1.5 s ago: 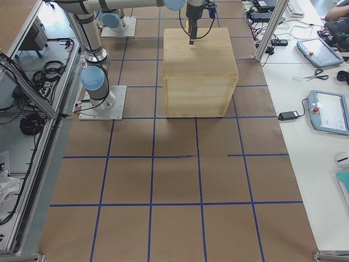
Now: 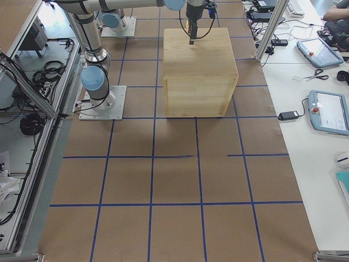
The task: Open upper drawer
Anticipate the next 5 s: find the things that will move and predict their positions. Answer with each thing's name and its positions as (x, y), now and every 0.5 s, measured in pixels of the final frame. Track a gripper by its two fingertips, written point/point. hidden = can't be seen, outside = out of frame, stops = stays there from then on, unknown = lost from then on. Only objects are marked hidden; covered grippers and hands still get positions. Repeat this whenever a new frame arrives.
right gripper: (193, 16)/(193, 11) (193, 20)/(193, 16) (193, 24)/(193, 20) (194, 28)/(194, 24) (194, 32)/(194, 28) (194, 36)/(194, 31) (194, 36)/(194, 32) (194, 37)/(194, 34) (194, 37)/(194, 34) (194, 35)/(194, 33) (194, 33)/(194, 31)

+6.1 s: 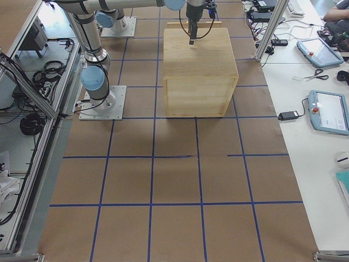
wooden upper drawer: (196, 38) (196, 36) (195, 34) (195, 32) (195, 30) stops
right gripper: (194, 26)/(194, 24) (194, 24)/(194, 22) (194, 22)/(194, 20) (193, 20)/(193, 18) (193, 18)/(193, 16) (193, 17)/(193, 15) (193, 16)/(193, 12) stops

